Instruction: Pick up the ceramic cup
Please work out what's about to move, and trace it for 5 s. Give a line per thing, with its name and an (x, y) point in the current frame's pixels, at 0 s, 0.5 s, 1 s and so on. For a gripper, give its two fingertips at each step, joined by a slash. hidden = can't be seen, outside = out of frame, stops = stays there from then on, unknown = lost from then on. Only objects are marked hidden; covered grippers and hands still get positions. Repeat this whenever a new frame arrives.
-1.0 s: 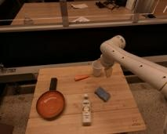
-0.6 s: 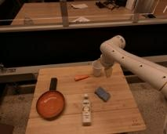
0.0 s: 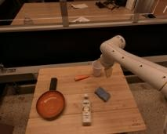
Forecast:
robot's right gripper: (107, 77)/(97, 63) (107, 77)/(97, 63) (105, 76)/(96, 63) (104, 77)/(95, 64) (104, 78)/(94, 65) (103, 78)/(94, 66) (103, 78)/(94, 66) (103, 78)/(94, 66) (102, 78)/(94, 66) (101, 77)/(94, 67) (98, 73)/(96, 70)

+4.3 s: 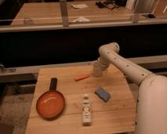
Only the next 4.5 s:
white cup: (97, 69) (97, 68) (96, 67) (96, 67) (97, 66) (97, 65) stops
robot's right gripper: (102, 78)/(94, 67) (99, 75)/(95, 69) (98, 70)/(98, 69) (99, 69)/(98, 68) (99, 68)/(99, 67) (100, 67)/(99, 66) stops

